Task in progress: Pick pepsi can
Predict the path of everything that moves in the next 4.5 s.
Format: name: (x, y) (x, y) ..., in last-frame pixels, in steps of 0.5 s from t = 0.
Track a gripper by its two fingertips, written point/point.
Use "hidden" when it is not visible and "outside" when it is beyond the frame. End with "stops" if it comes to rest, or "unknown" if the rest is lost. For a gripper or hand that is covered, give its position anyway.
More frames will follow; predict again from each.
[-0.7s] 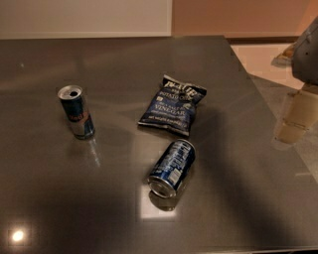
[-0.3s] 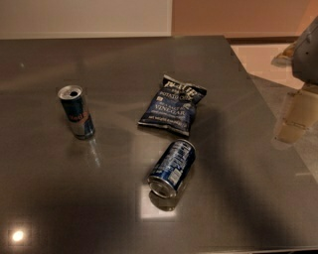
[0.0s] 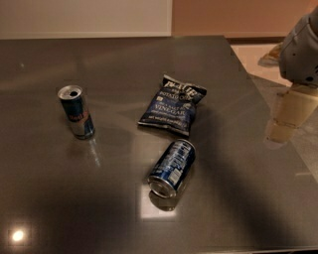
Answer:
blue pepsi can: (172, 168) (172, 168) (172, 168) (172, 168) (172, 168) (172, 168) (172, 168) (170, 166) (169, 156) (168, 145)
robot gripper: (259, 63)/(270, 146) (223, 73)/(248, 148) (191, 86)/(229, 157) (166, 102)/(217, 168) (150, 121)/(214, 176) (153, 133)/(204, 177) (156, 146)/(195, 177) (158, 152)/(188, 176) (158, 142)/(187, 166) (158, 131)/(187, 155)

